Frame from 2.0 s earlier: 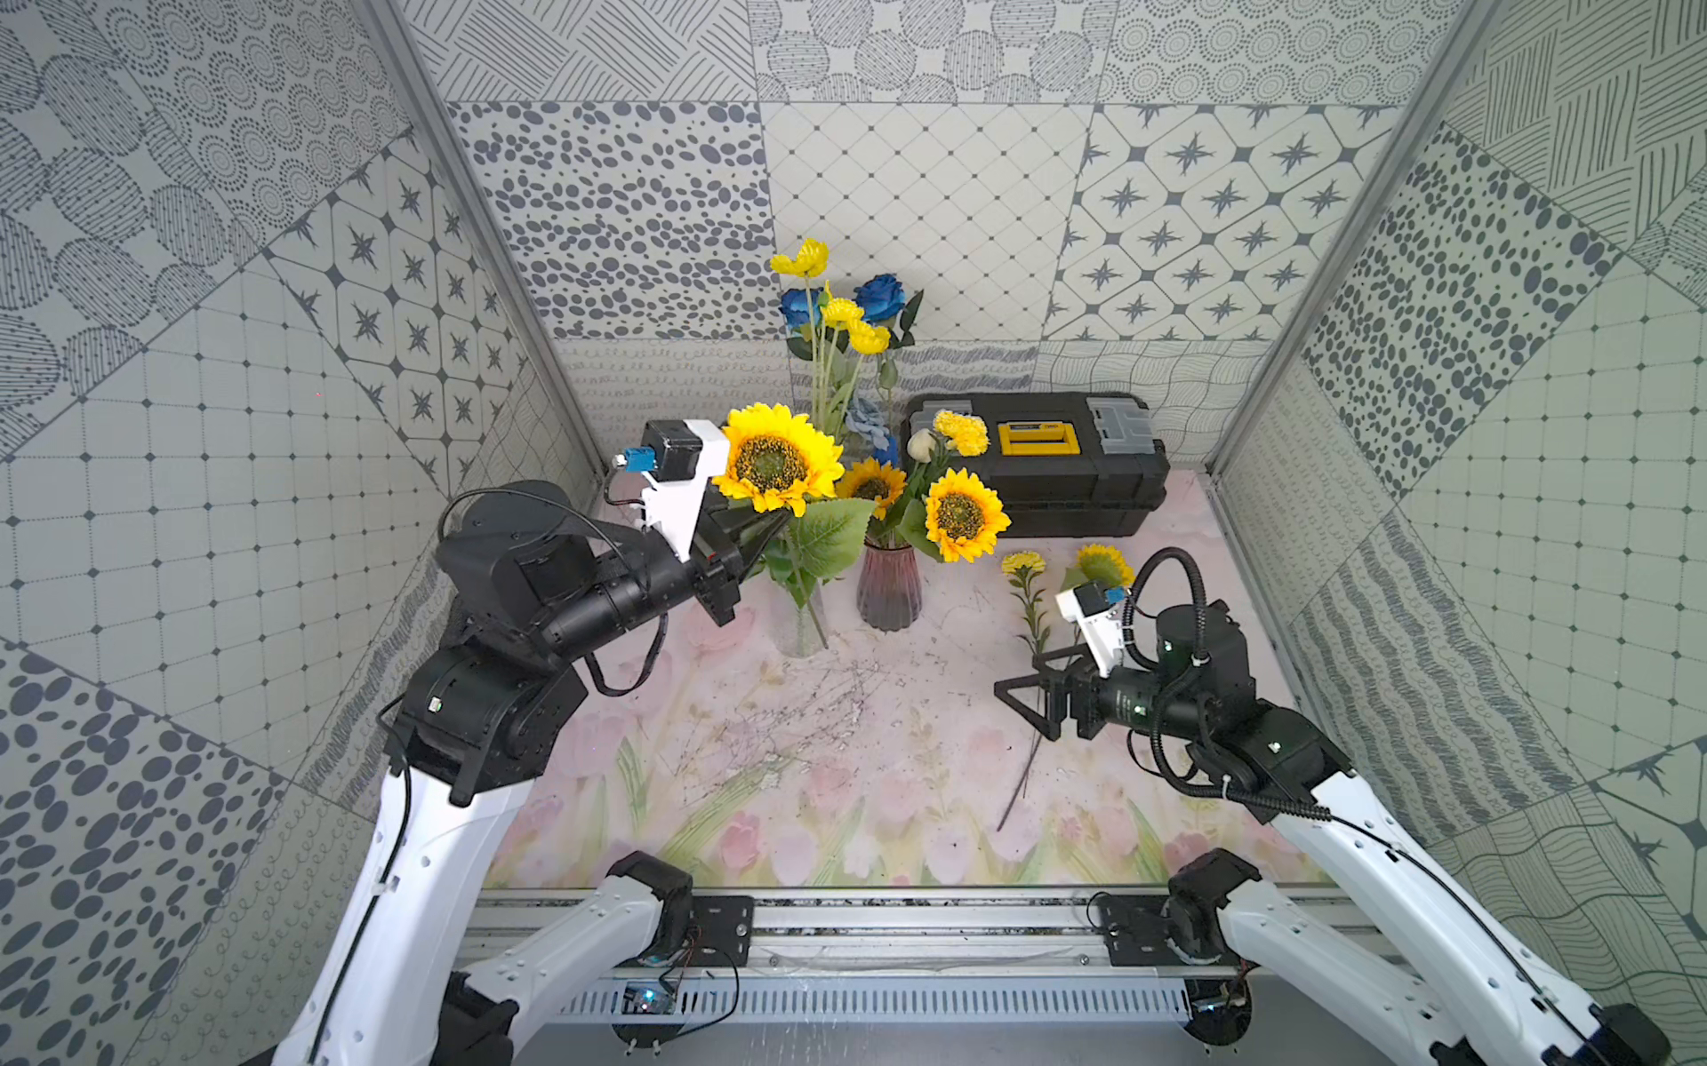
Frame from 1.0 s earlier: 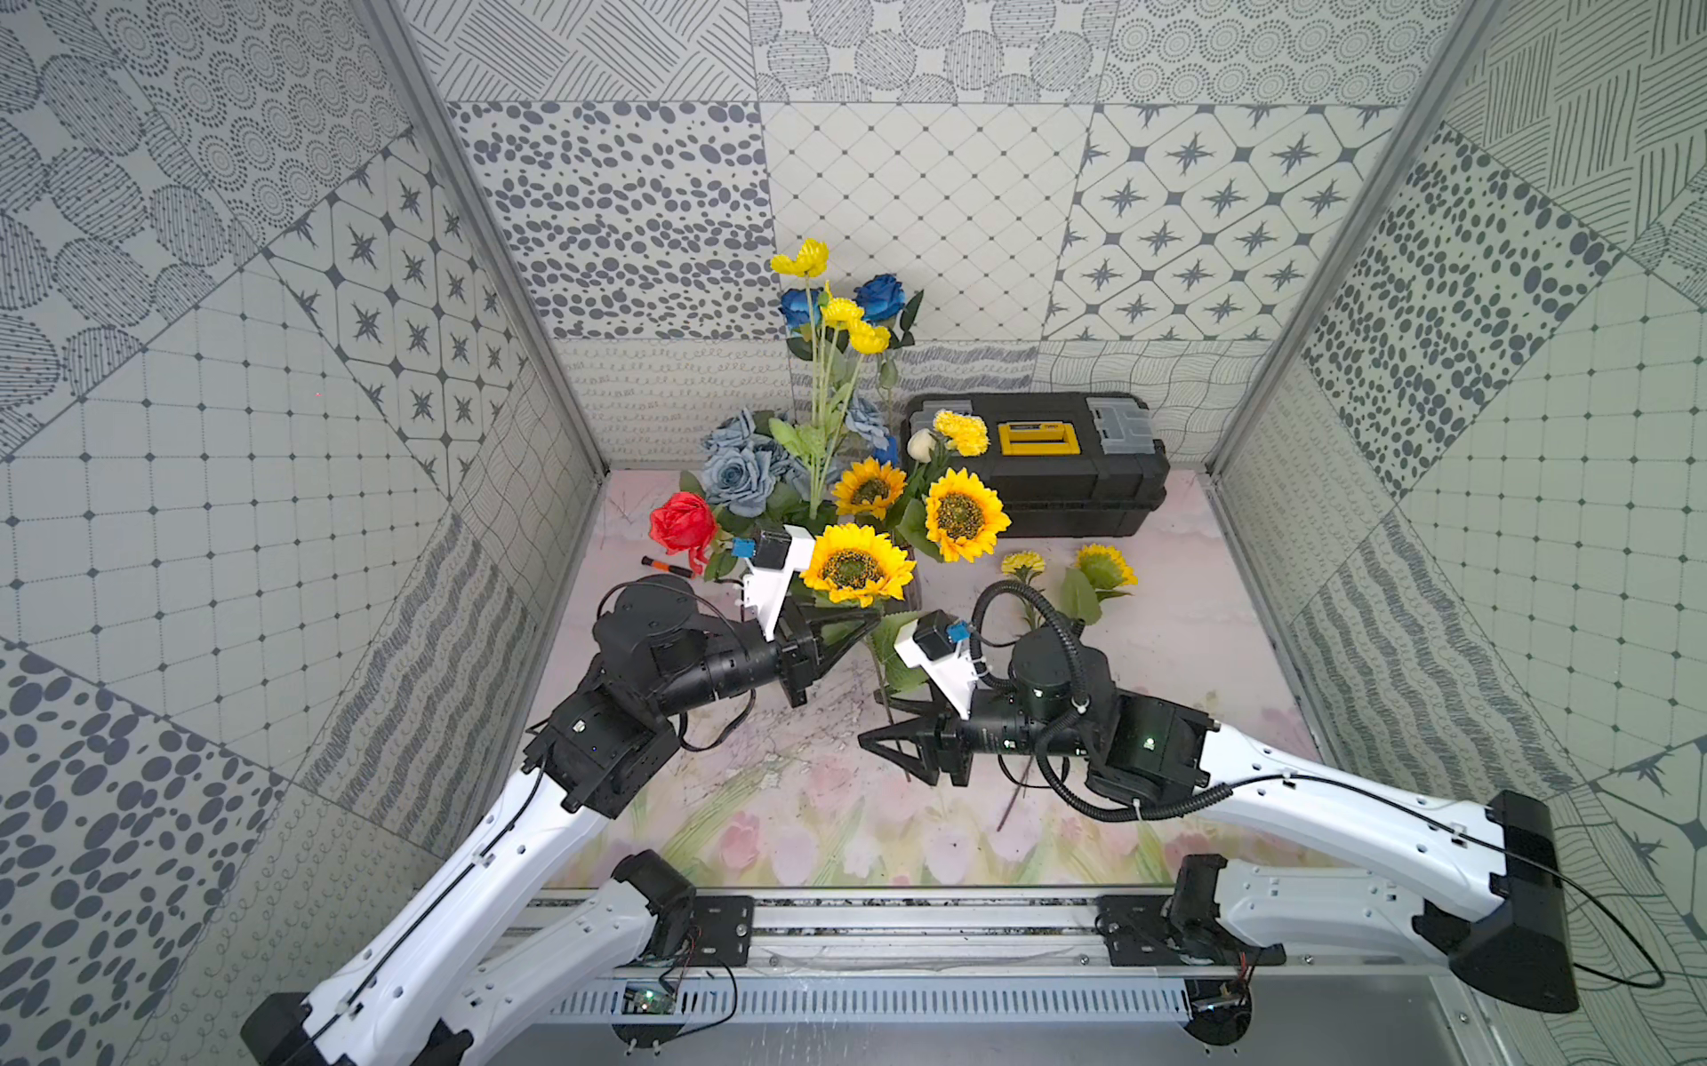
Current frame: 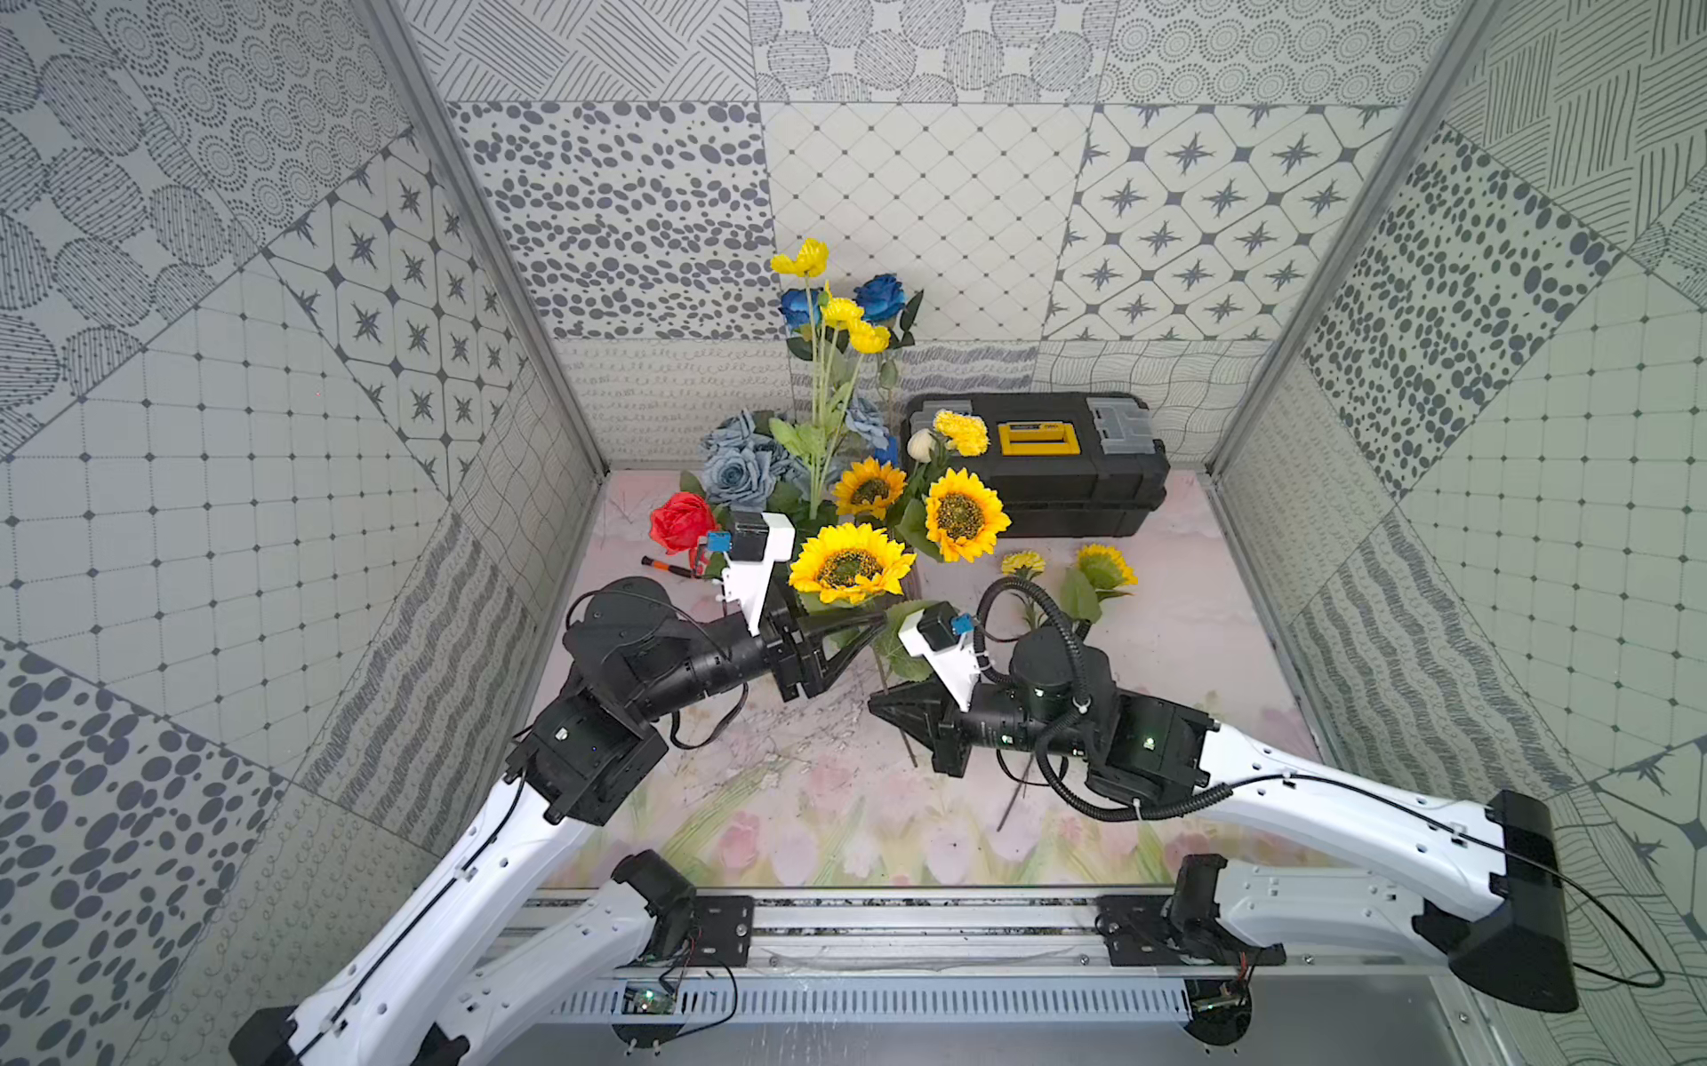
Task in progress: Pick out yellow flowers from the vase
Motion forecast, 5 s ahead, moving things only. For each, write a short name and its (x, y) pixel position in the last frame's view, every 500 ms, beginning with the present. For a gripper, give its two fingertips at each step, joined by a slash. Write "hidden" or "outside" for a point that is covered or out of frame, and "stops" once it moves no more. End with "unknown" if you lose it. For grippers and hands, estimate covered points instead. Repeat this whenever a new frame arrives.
sunflower with broad leaf: (870, 613) (979, 565) (1071, 548) (1087, 565) (1058, 610) (1053, 621) (1050, 636) stops
robot's left gripper: (856, 579)/(883, 617) (822, 577)/(858, 618) (787, 571)/(833, 599) (775, 561)/(824, 585) (780, 559)/(829, 582) (777, 563)/(827, 586) (786, 565)/(835, 587) (818, 559)/(868, 585) (888, 567)/(926, 598) (913, 544)/(950, 576) (926, 515)/(941, 527)
robot's right gripper: (868, 707)/(870, 703) (948, 655)/(950, 652) (1106, 606)/(1111, 606) (1065, 656)/(1069, 656) (1040, 694)/(1044, 695) (1033, 702)/(1043, 706) (1029, 673)/(1064, 687) (1031, 656)/(1081, 675) (1029, 661)/(1079, 680) stops

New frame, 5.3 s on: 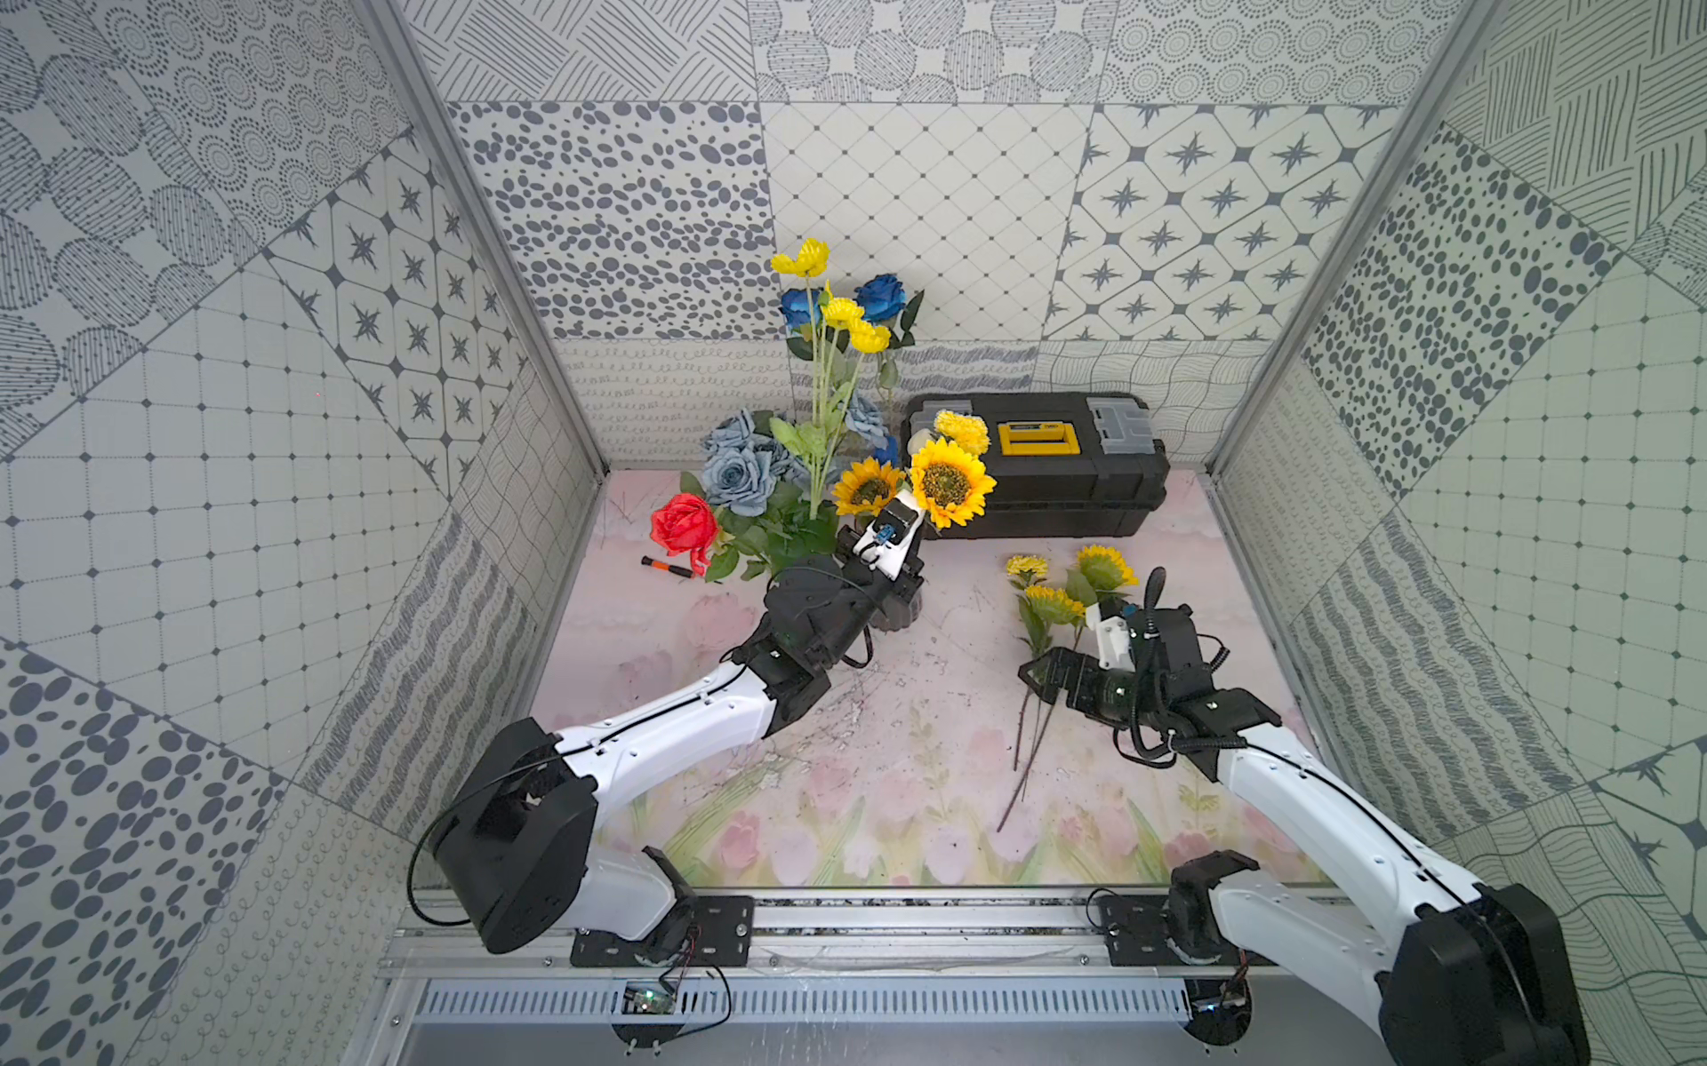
long-stemmed sunflower: (942, 498) (921, 480) (913, 450) (877, 394) (858, 428) (866, 456) (897, 508) (922, 525) (928, 515) stops
dark-centred sunflower: (872, 498) (867, 498) (869, 498) (881, 510) (885, 523) stops
robot's left gripper: (921, 503)/(931, 510) (925, 496)/(927, 497) (923, 465)/(924, 466) (901, 414)/(903, 415) (886, 465)/(888, 467) (876, 474)/(878, 476) (918, 543)/(919, 545) (944, 541)/(945, 542) (946, 527)/(950, 532) stops
robot's right gripper: (1022, 671)/(1070, 691) (1022, 671)/(1070, 691) (1022, 670)/(1069, 690) (1018, 670)/(1064, 688) (1009, 666)/(1047, 668) (987, 667)/(1018, 650) (948, 683)/(960, 651) (913, 681)/(916, 672) (913, 669)/(914, 667) (933, 676)/(945, 644) (921, 662)/(939, 636)

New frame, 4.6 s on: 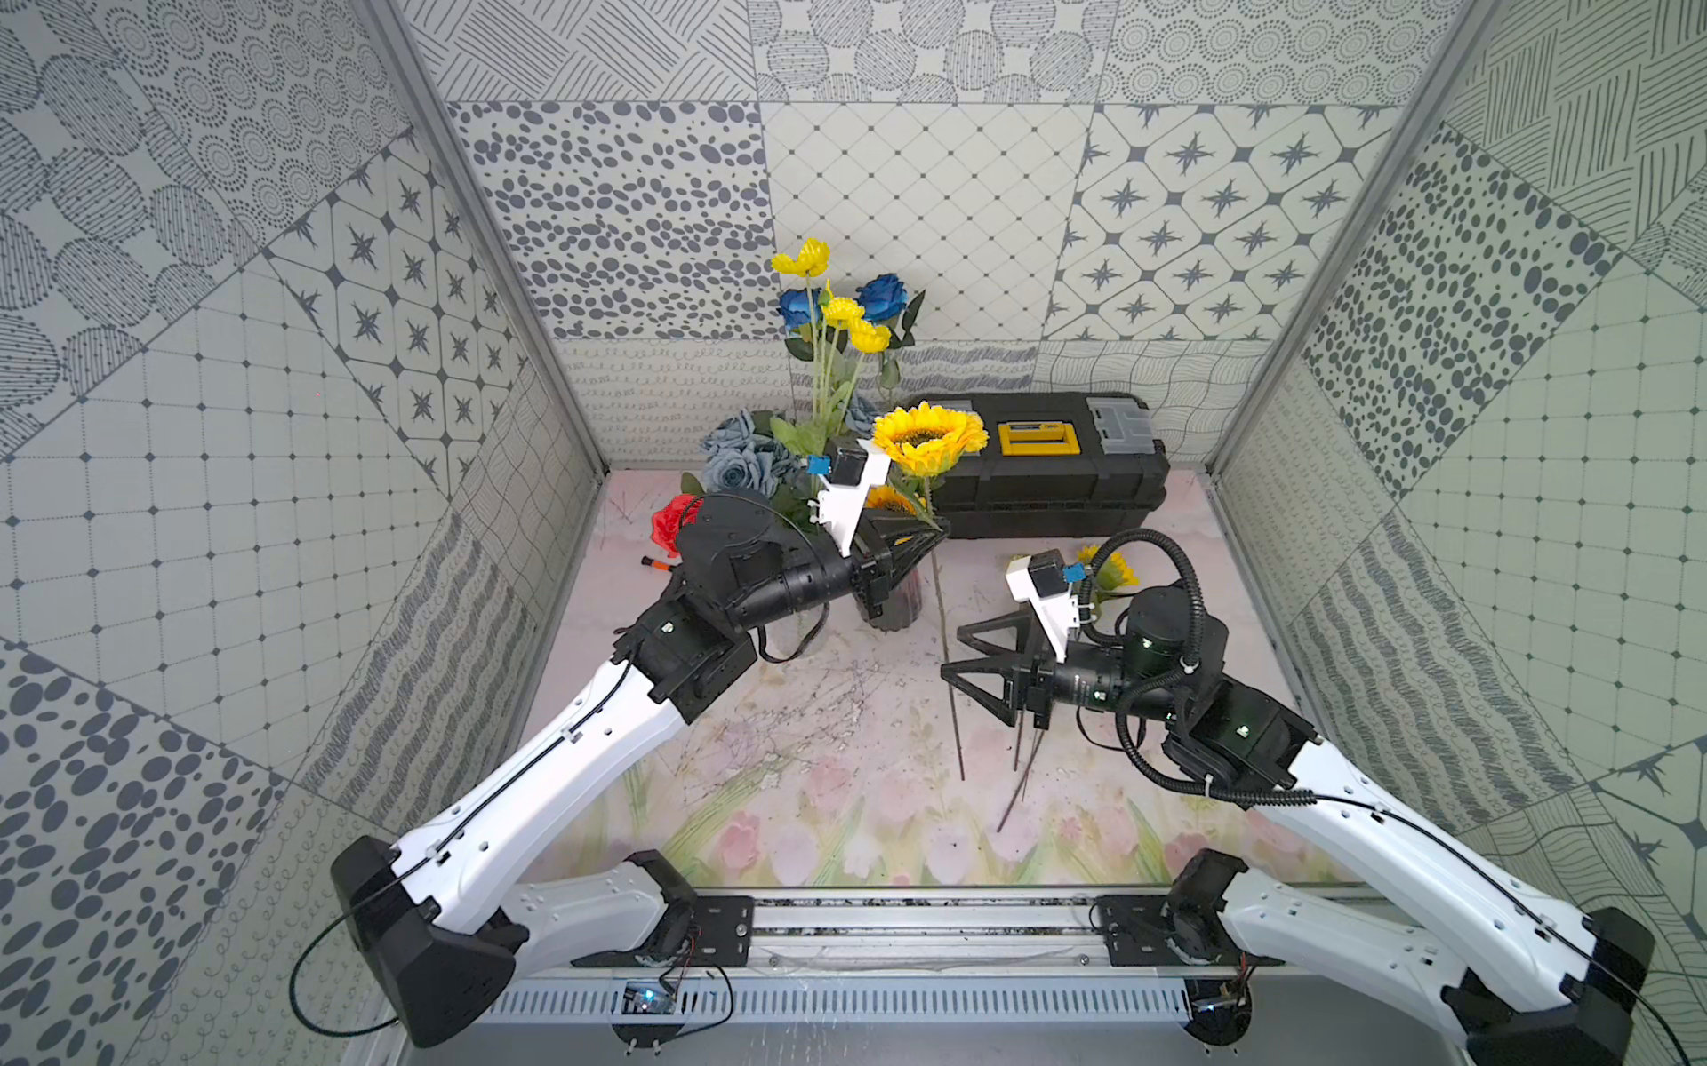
long-stemmed sunflower: (926, 512) (931, 512) (955, 498) (1098, 465) (1107, 530) (1084, 596) (1076, 608) stops
robot's left gripper: (946, 526)/(947, 527) (950, 528)/(951, 529) (948, 521)/(959, 534) (912, 515)/(950, 555) (849, 520)/(898, 549) (846, 518)/(895, 546) (847, 517)/(897, 544) (828, 515)/(880, 536) (801, 518)/(855, 534) (774, 534)/(830, 547) (764, 546)/(819, 558)
robot's right gripper: (941, 671)/(956, 636) (915, 660)/(926, 644) (923, 647)/(925, 644) (1002, 595)/(1005, 594) (1054, 658)/(1057, 659) (1046, 687)/(1048, 689) (1037, 677)/(1053, 688) (1046, 636)/(1074, 653) (1042, 597)/(1070, 613) (965, 521)/(988, 524) (930, 484)/(951, 484)

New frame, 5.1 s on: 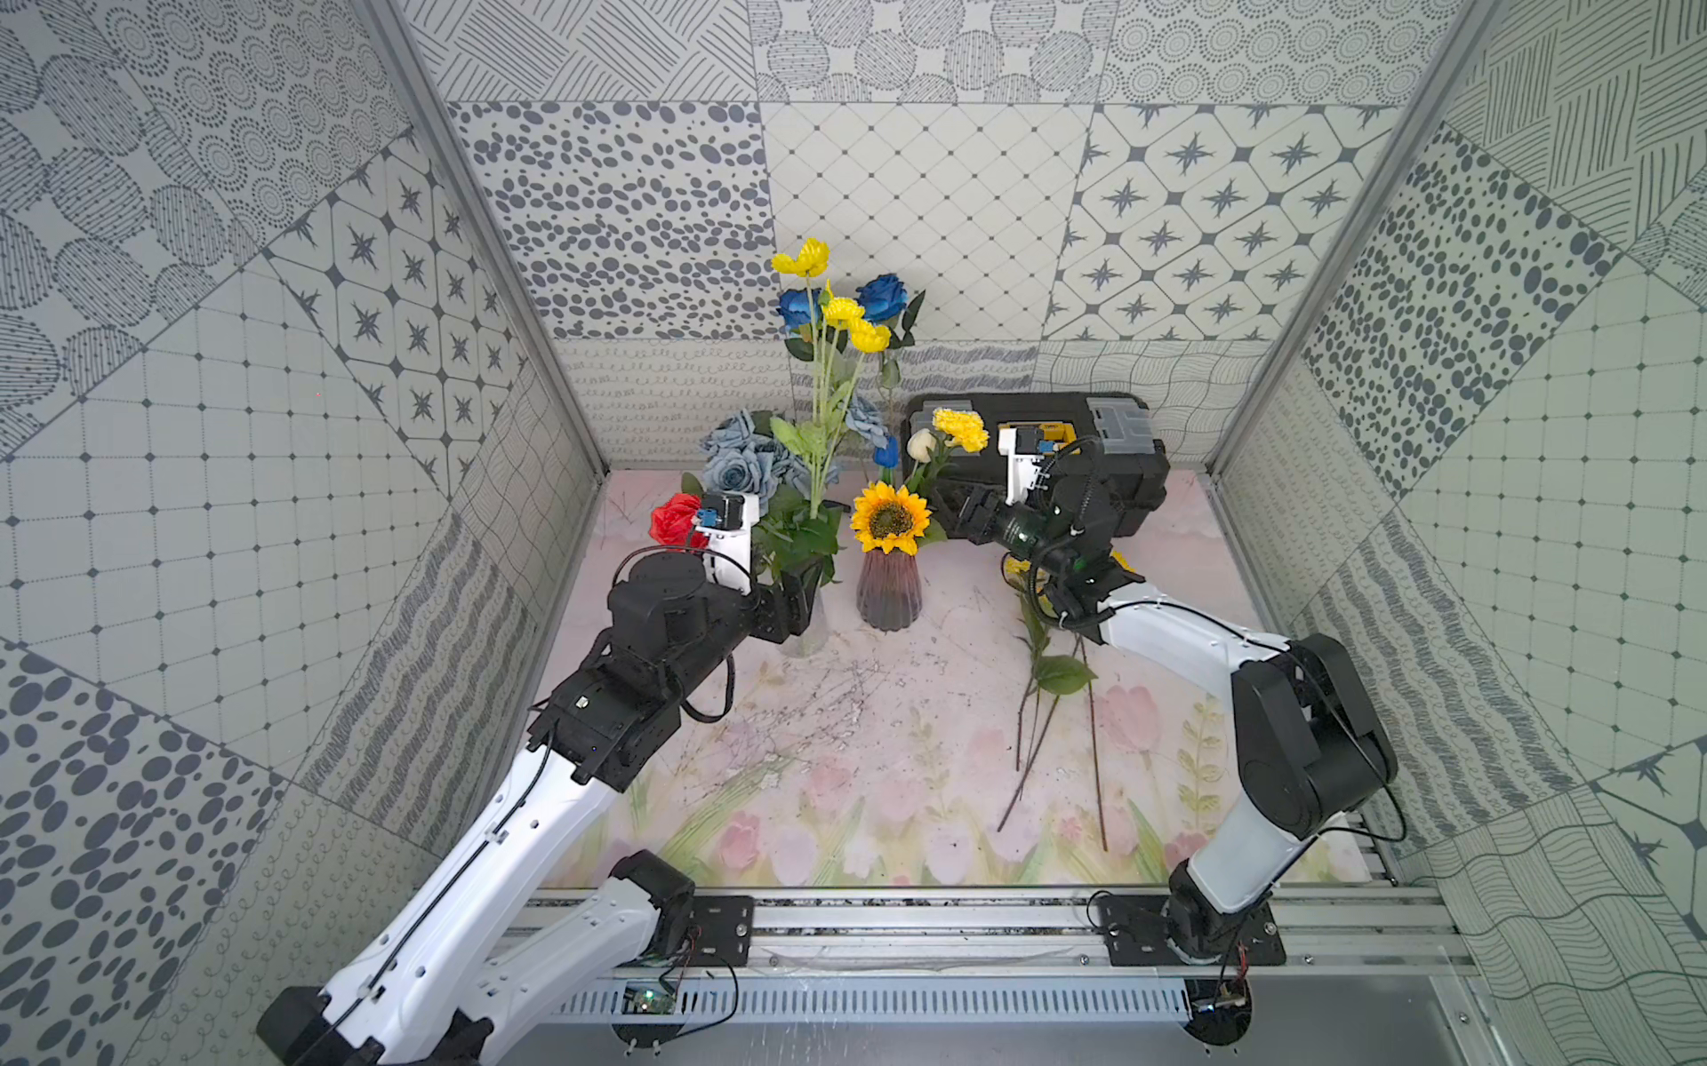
yellow carnation: (942, 466) (940, 460) (943, 459) (951, 456) (970, 450) (1009, 443) (1072, 438) (1102, 461) (1077, 528) (1054, 573) (1044, 584)
robot's left gripper: (764, 547)/(819, 559) (761, 548)/(816, 560) (761, 548)/(816, 560) (756, 549)/(811, 561) (755, 549)/(810, 561) (750, 547)/(806, 559) (713, 540)/(774, 551) (657, 538)/(715, 538) (674, 540)/(726, 542) (683, 559)/(733, 560) (685, 561)/(734, 562)
robot's right gripper: (927, 483)/(947, 482) (917, 484)/(931, 483) (922, 477)/(926, 476) (925, 474)/(927, 474) (950, 457)/(951, 457) (995, 439)/(997, 439) (1065, 429)/(1067, 428) (1089, 480)/(1091, 479) (1077, 545)/(1079, 545) (1054, 585)/(1056, 586) (1041, 594)/(1043, 595)

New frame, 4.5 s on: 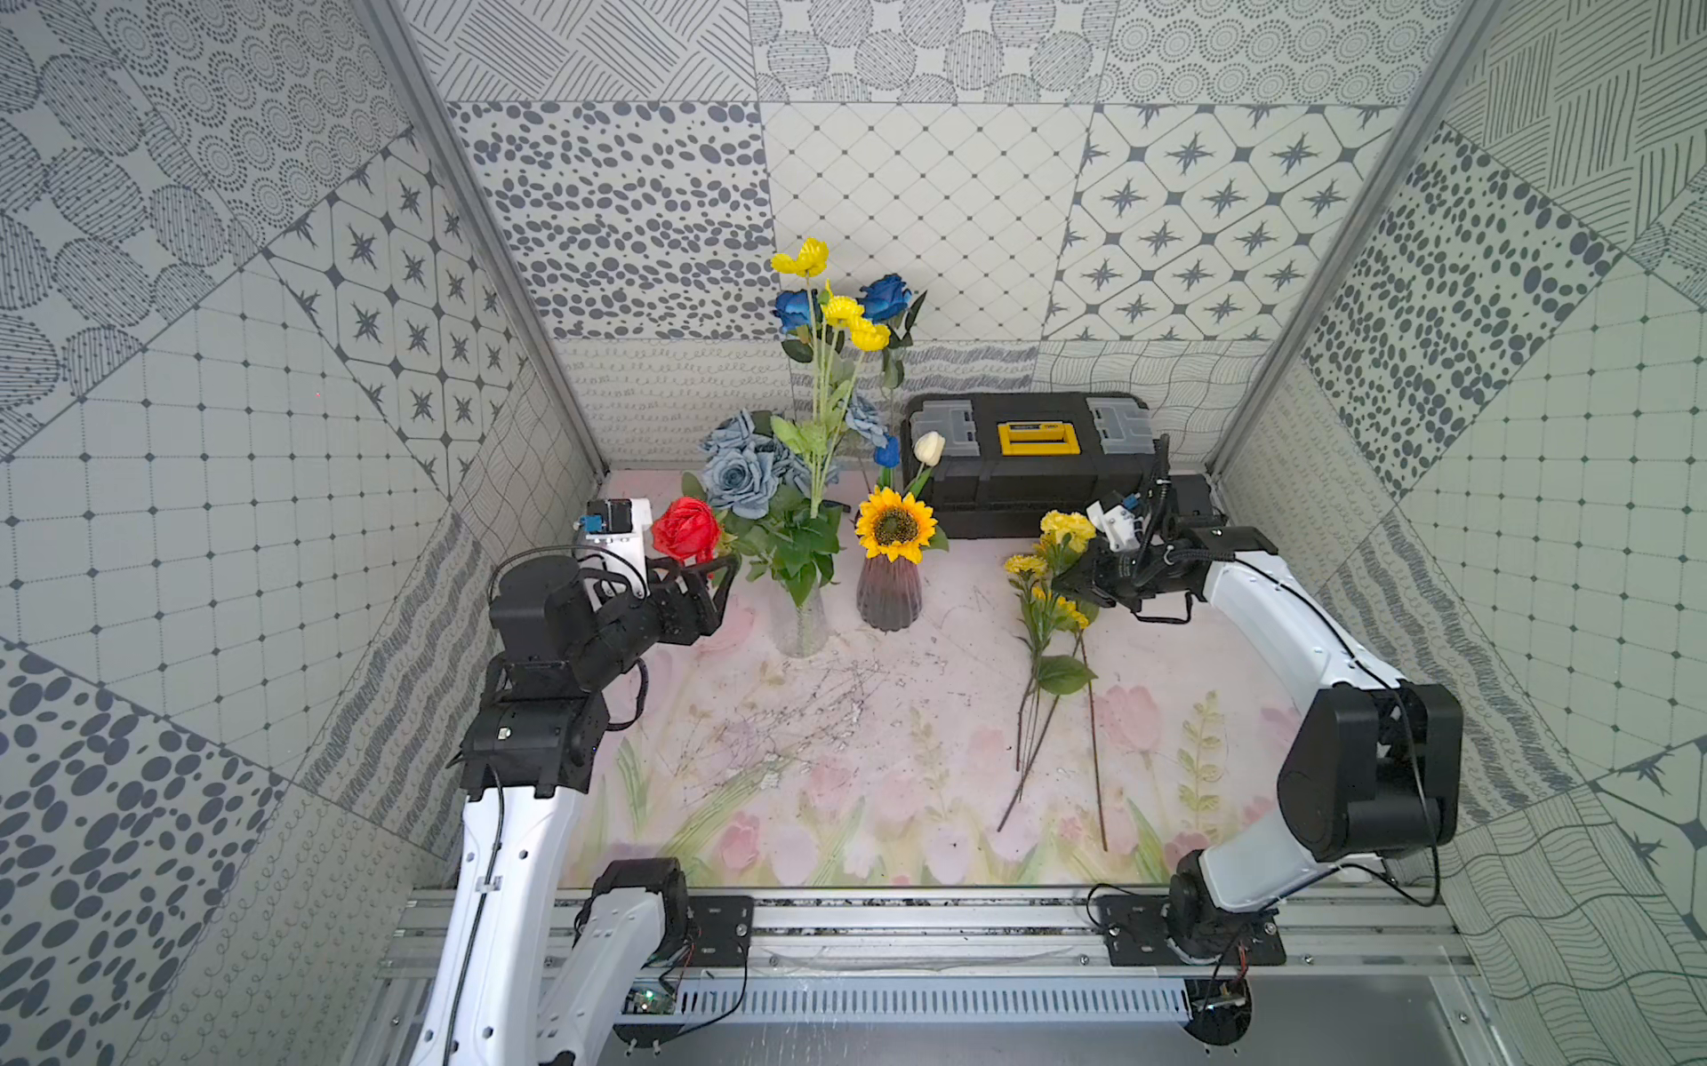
robot's right gripper: (1054, 585)/(1056, 586) (1041, 594)/(1043, 595) (1038, 591)/(1052, 597) (1043, 564)/(1063, 571) (978, 579)/(1002, 573) (924, 578)/(958, 547) (896, 578)/(929, 534) (883, 575)/(921, 526) (879, 561)/(918, 515) (877, 549)/(910, 512) (865, 540)/(894, 508)

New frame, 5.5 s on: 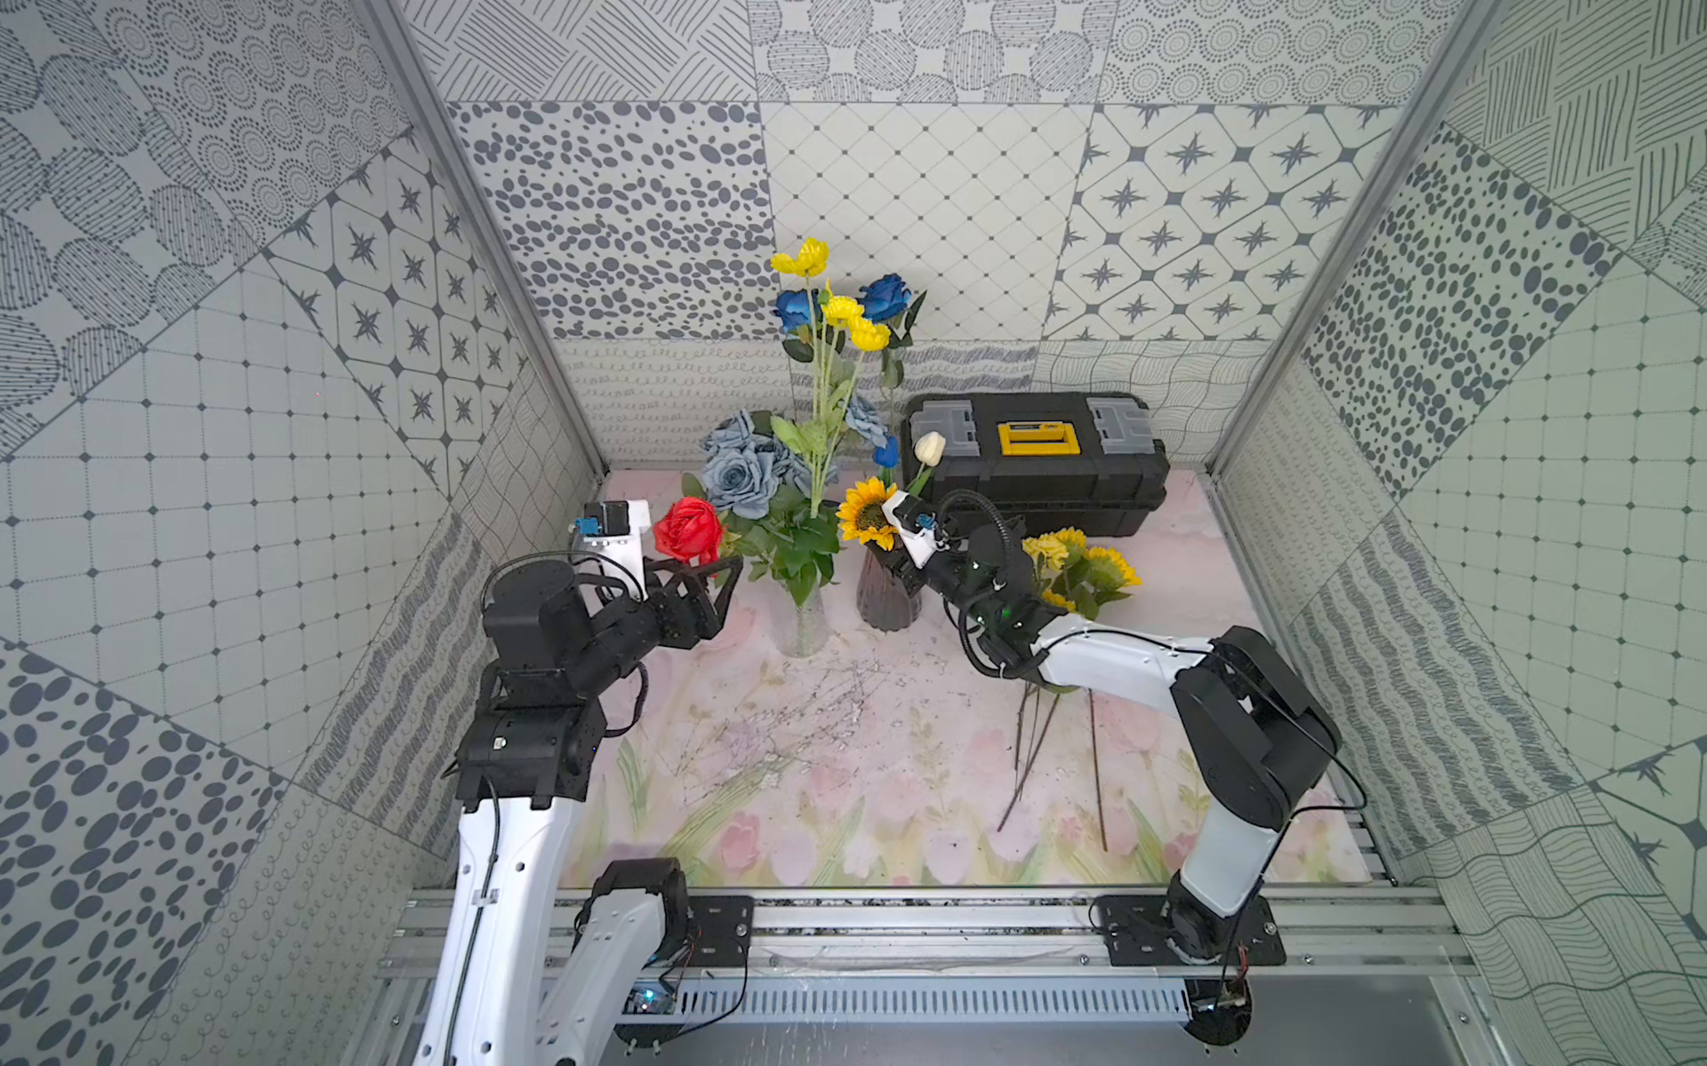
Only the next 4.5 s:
dark-centred sunflower: (875, 520) (875, 514) (896, 480) (939, 448) (1016, 440) (1085, 453) (1099, 514) (1080, 575) (1062, 635) (1051, 672)
robot's right gripper: (859, 534)/(888, 505) (864, 524)/(884, 504) (882, 484)/(904, 465) (920, 452)/(945, 432) (992, 442)/(1019, 422) (1059, 462)/(1086, 448) (1076, 521)/(1094, 520) (1062, 560)/(1074, 565) (1058, 578)/(1068, 583) (1044, 550)/(1065, 559)

